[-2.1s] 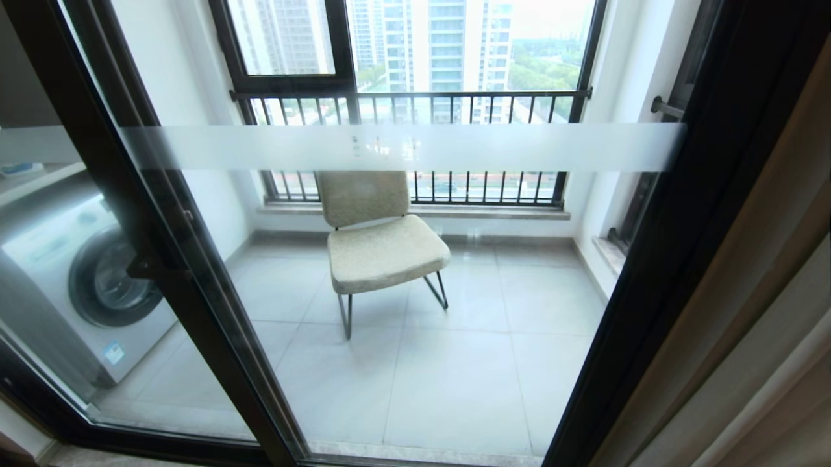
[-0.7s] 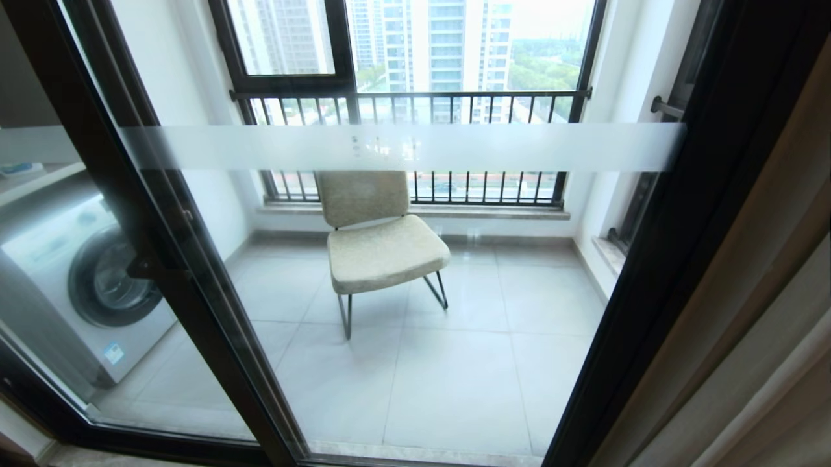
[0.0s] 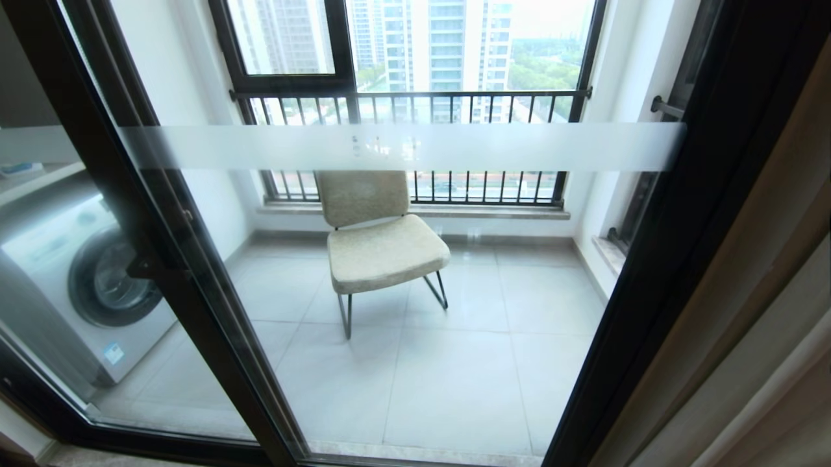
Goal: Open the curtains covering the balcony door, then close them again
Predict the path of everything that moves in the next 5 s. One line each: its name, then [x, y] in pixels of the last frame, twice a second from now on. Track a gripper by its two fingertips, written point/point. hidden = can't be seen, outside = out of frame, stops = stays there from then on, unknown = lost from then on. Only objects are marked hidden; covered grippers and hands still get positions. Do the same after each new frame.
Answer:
white sheer curtain: [766, 379] [766, 378] [766, 376] [766, 362] [759, 347] [748, 331] [744, 321] [746, 318] [749, 318] [756, 329] [763, 340]

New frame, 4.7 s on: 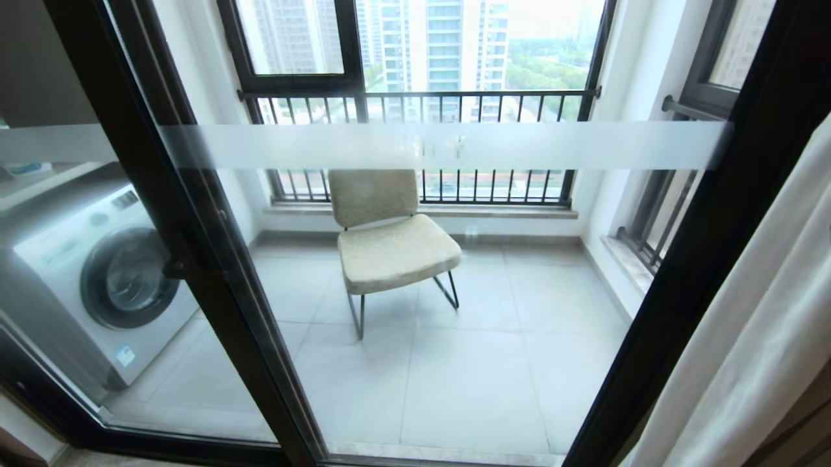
white sheer curtain: [761, 337] [765, 343] [764, 344] [759, 342] [756, 339] [753, 337] [750, 330] [746, 325] stops
white sheer curtain: hidden hidden hidden [8, 454] [13, 449] [20, 443] [26, 433] [31, 425] [40, 412] [51, 395] [63, 374]
robot's right gripper: outside outside outside outside outside [821, 125]/[824, 125] [794, 124]/[797, 124] [787, 119]/[789, 119] [781, 119]/[784, 119] stops

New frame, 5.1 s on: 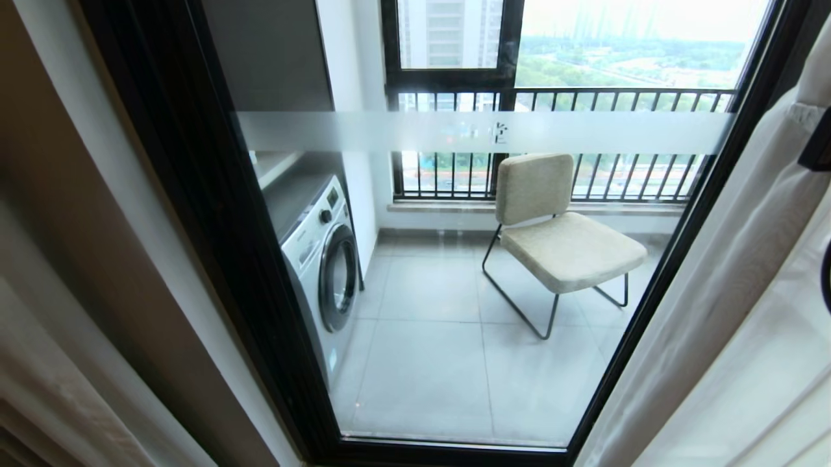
white sheer curtain: [743, 322] [739, 322] [730, 319] [724, 302] [718, 285] [717, 300] [726, 317] [743, 331] [745, 353] [750, 363] [755, 361]
white sheer curtain: [65, 371] [75, 350] stops
robot's right gripper: [779, 121]/[782, 121] [779, 122]/[782, 122] [780, 120]/[783, 120] [740, 116]/[742, 116] [690, 112]/[693, 112] [740, 109]/[743, 109] [804, 80]/[807, 80] [790, 88]/outside [828, 84]/outside outside outside

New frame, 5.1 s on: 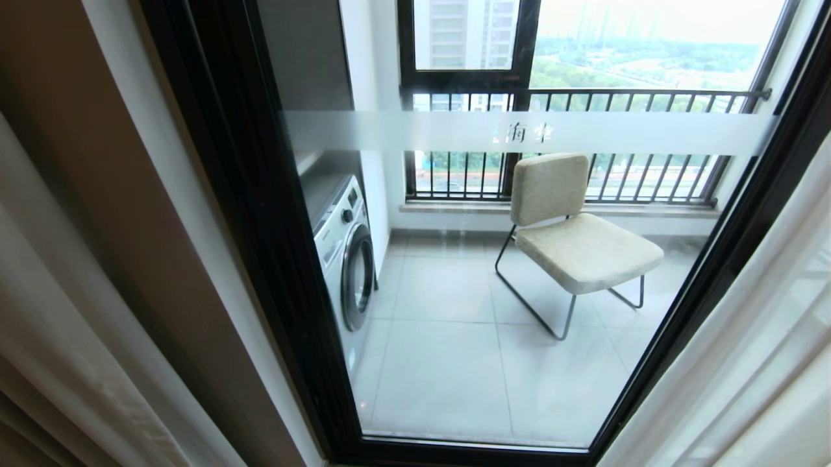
white sheer curtain: [756, 361] [758, 370] [761, 362] [759, 361] [755, 361] [755, 361] [756, 361] [757, 361] [761, 364] [767, 385] [771, 400]
white sheer curtain: [78, 348] [78, 348] [78, 348] [78, 348] [78, 348] [78, 348] [78, 348] [78, 348] [79, 344] [86, 321] [91, 306]

